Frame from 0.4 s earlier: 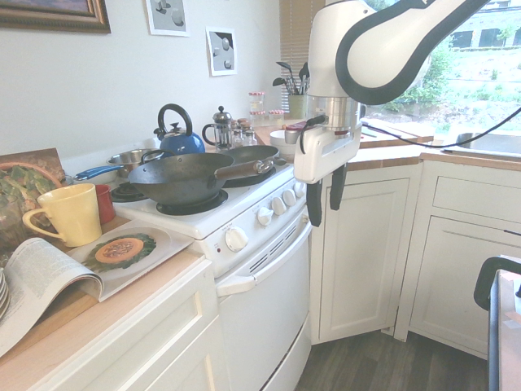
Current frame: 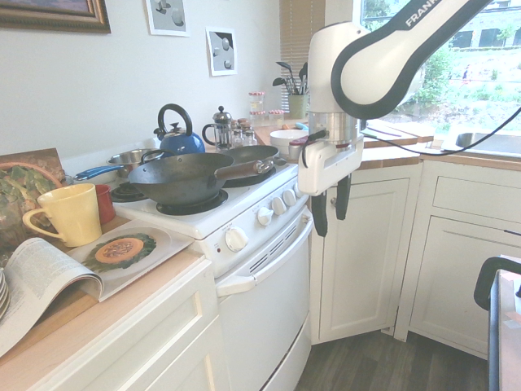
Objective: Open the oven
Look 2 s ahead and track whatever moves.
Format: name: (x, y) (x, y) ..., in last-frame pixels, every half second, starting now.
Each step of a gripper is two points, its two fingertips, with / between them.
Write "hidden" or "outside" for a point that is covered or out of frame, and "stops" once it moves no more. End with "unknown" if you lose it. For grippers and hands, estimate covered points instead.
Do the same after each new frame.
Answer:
white oven door: (267, 303) (267, 303) (267, 303) (267, 303) (282, 314)
robot gripper: (322, 236)/(340, 219) (307, 263)/(325, 247) (276, 260)/(296, 244) (265, 266)/(284, 251) (302, 300)/(319, 283)

